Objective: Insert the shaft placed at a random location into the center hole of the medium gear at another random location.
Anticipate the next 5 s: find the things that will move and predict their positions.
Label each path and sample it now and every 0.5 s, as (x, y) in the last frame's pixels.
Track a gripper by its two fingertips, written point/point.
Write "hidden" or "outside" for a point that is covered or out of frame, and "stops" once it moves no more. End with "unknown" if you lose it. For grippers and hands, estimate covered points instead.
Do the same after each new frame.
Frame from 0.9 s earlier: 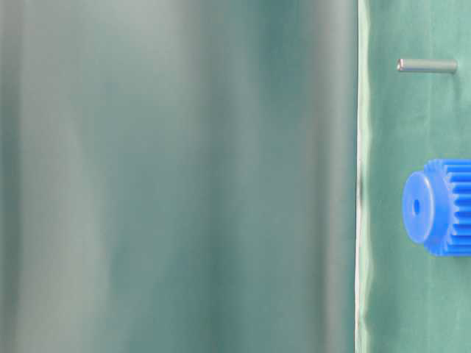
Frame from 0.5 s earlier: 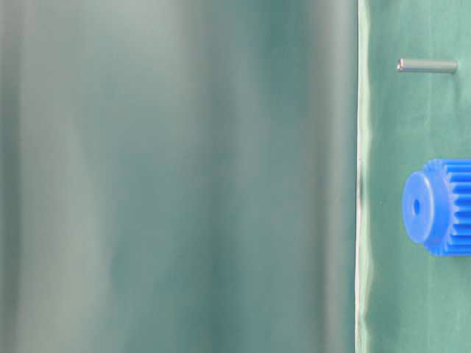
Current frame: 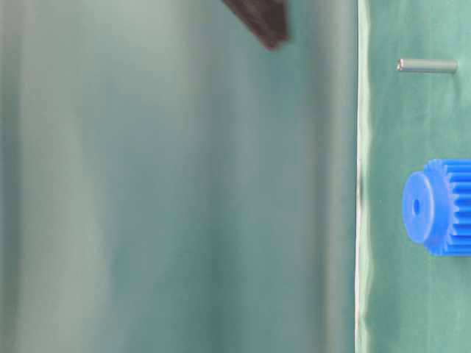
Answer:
silver metal shaft: (428, 65) (428, 65) (429, 65) (430, 65) (376, 72) (352, 73) (351, 124) (351, 177) (354, 202) (355, 208) (392, 208)
black robot gripper: (274, 46)/(284, 38) (407, 79)/(385, 74) (409, 77)/(394, 75) (409, 76)/(402, 76) (354, 83)/(349, 82) (330, 85)/(326, 84) (329, 136)/(326, 134) (329, 188)/(326, 186) (331, 215)/(327, 213) (333, 221)/(329, 219) (369, 221)/(365, 219)

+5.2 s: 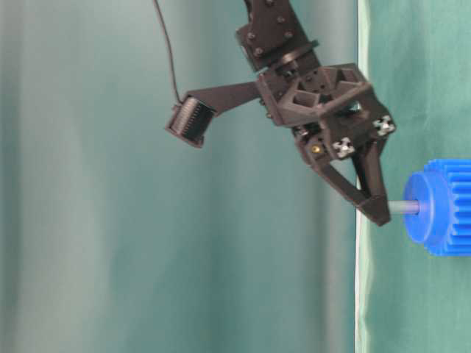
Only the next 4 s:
silver metal shaft: (405, 207) (426, 207) (436, 207) stops
black robot gripper: (383, 221)/(379, 219) (403, 221)/(399, 219) (412, 221)/(408, 218) (412, 221)/(407, 218) (384, 226)/(374, 218) (327, 207)/(317, 194) (292, 139)/(288, 127) (256, 71)/(260, 60) (243, 42)/(250, 31)

